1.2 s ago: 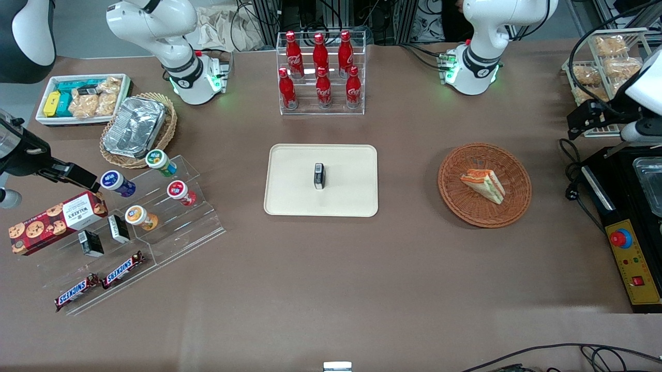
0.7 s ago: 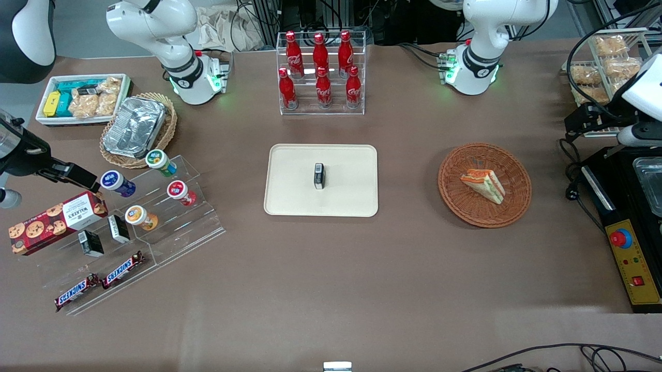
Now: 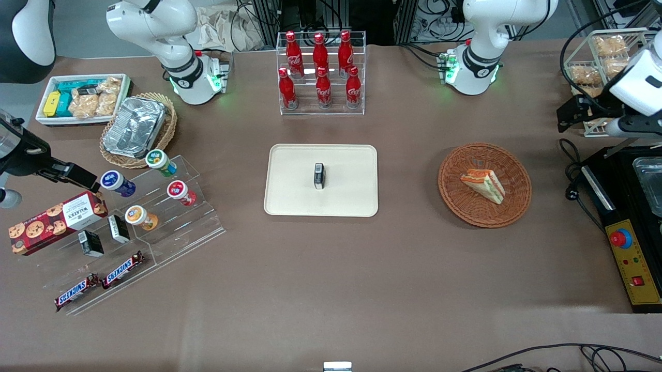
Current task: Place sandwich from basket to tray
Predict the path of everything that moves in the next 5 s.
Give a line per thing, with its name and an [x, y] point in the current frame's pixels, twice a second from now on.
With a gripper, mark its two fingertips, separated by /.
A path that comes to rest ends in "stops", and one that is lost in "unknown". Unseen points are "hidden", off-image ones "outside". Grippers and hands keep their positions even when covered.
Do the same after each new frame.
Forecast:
wrapped triangular sandwich: [484, 185] [484, 185] [484, 185] [484, 185] [484, 185] [484, 185] [484, 185] [484, 185] [490, 176] [500, 163] [499, 155]
gripper: [559, 129]/[603, 130] [546, 126]/[584, 117] [526, 145]/[551, 126] [509, 160]/[527, 139] [502, 175]/[517, 154] [493, 183]/[506, 161] [485, 187]/[497, 166] [480, 187]/[492, 166] [484, 183]/[489, 174] [497, 160]/[501, 156] [496, 143]/[502, 140]

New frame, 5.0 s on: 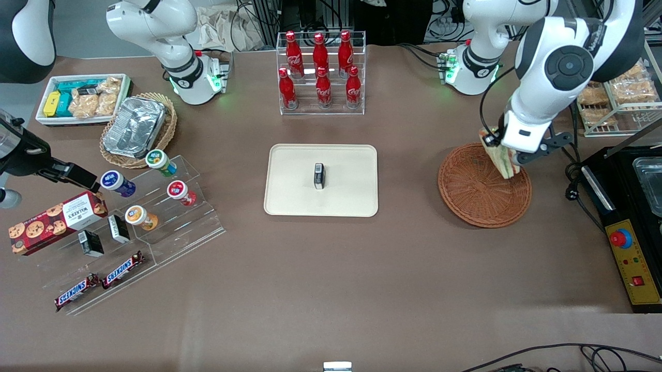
wrapped triangular sandwich: [500, 156] [488, 150] [451, 166] [416, 176] [385, 180] [360, 184] stops
gripper: [497, 145]/[503, 142] [483, 130]/[491, 128] [451, 141]/[459, 141] [402, 161]/[409, 161] [360, 160]/[367, 160] [355, 168]/[361, 169] [355, 172]/[369, 173] [376, 170]/[408, 170] [439, 175]/[477, 172] [525, 175]/[567, 174] [572, 143]/[615, 144]

